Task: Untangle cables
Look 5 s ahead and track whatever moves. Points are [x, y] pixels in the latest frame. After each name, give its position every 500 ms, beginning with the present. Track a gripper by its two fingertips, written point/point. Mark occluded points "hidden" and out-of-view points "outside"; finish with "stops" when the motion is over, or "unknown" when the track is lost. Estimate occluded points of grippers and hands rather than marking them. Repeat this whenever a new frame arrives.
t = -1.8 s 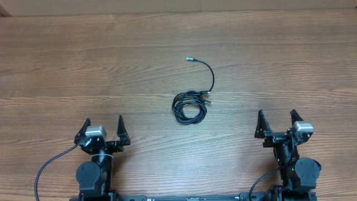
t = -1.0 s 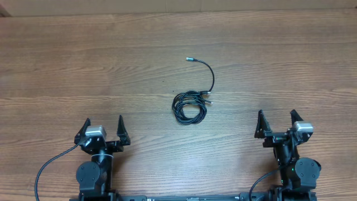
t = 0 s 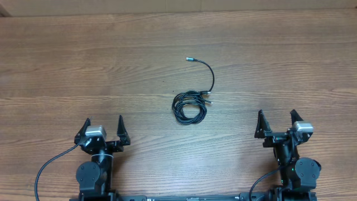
robot's left gripper: [91, 120]/[120, 117] [90, 119]/[120, 117] [98, 116]/[127, 118] [99, 116]/[129, 119] [106, 106]/[134, 111] [131, 100]/[156, 110] [142, 102]/[164, 117] [142, 103]/[164, 117] [149, 103]/[169, 118] [155, 102]/[174, 117] [165, 102]/[181, 112]

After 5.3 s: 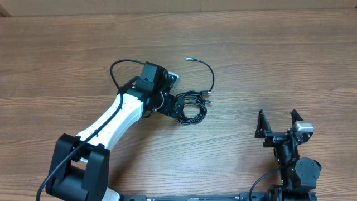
robot's left gripper: [160, 99]/[182, 108] [155, 103]/[179, 107] [160, 104]/[183, 108] [162, 107]/[180, 109] [166, 106]/[177, 108] [169, 106]/[175, 107] [171, 105]/[173, 106] [171, 105]/[173, 106] [172, 105]/[172, 105] [172, 106]/[172, 106] [172, 105]/[175, 105]

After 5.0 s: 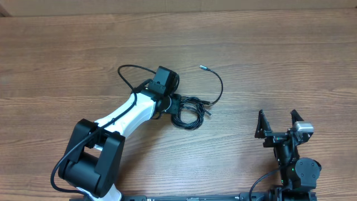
black coiled cable bundle: [191, 109] [192, 110] [192, 110] [194, 108] [198, 107] [204, 97] [208, 91] [208, 87] [208, 84] [220, 90] [230, 98]
robot's left gripper: [172, 105]/[175, 105] [167, 105]/[189, 108] [172, 109]/[185, 111] [180, 110]/[180, 110] [183, 107]/[183, 107] [190, 94]/[190, 94] [195, 95]/[195, 95] [196, 94]/[196, 94] [196, 94]/[196, 94] [210, 98]/[210, 98] [221, 109]/[221, 109]
robot's right gripper: [262, 112]/[292, 111] [262, 112]/[292, 111] [262, 112]/[292, 111] [262, 112]/[292, 111] [262, 112]/[292, 111] [262, 112]/[292, 111] [260, 112]/[287, 112] [258, 117]/[269, 116] [253, 111]/[252, 117] [237, 109]/[237, 122] [233, 105]/[235, 116]

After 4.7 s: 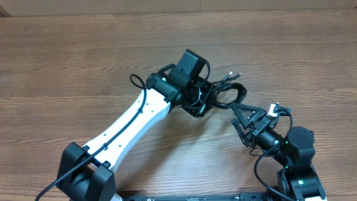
black coiled cable bundle: [228, 95] [231, 101] [232, 103] [232, 102] [231, 101] [230, 100] [229, 99] stops
robot's left gripper: [216, 104]/[216, 103] [220, 110]/[220, 110] [220, 110]/[220, 110] [221, 109]/[221, 109] [222, 110]/[222, 110] [220, 107]/[220, 107] [220, 107]/[220, 107] [220, 107]/[220, 107] [222, 106]/[222, 106] stops
robot's right gripper: [232, 106]/[233, 119] [235, 106]/[236, 112] [236, 108]/[237, 111] [236, 108]/[237, 110] [237, 107]/[238, 111] [235, 104]/[236, 109] stops

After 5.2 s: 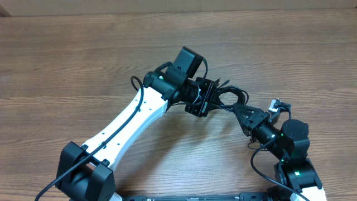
black coiled cable bundle: [228, 97] [226, 97] [223, 98] [220, 101] [222, 99] [227, 95] [230, 96] [231, 94] [235, 94] [238, 95] [231, 98]
robot's left gripper: [222, 106]/[223, 106] [221, 104]/[221, 104] [221, 104]/[221, 104] [220, 102]/[220, 101] [220, 99]/[220, 99] [226, 89]/[226, 89] [229, 87]/[229, 87] [232, 89]/[232, 89] [236, 92]/[236, 92] [239, 93]/[239, 93] [224, 91]/[227, 85]
robot's right gripper: [234, 106]/[235, 109] [234, 106]/[235, 109] [234, 108]/[235, 111] [233, 108]/[234, 111] [230, 106]/[232, 112] [234, 100]/[232, 112] [234, 96]/[232, 106] [233, 96]/[231, 106] [233, 96]/[232, 105] [230, 107]/[230, 112] [225, 110]/[225, 115]

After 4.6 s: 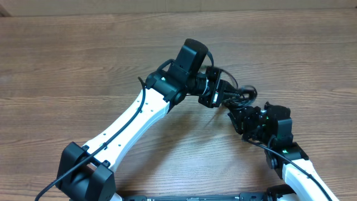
black coiled cable bundle: [239, 95] [229, 98] [219, 101] stops
robot's left gripper: [239, 93]/[239, 93] [216, 92]/[224, 82] [181, 92]/[208, 88] [178, 96]/[204, 94] stops
robot's right gripper: [229, 107]/[230, 112] [224, 111]/[224, 115] [222, 105]/[224, 113] [226, 107]/[232, 113] [238, 100]/[250, 107] [235, 105]/[249, 111] [233, 105]/[247, 109] [226, 107]/[242, 110] [224, 109]/[239, 111] [227, 104]/[239, 105] [231, 107]/[235, 107]

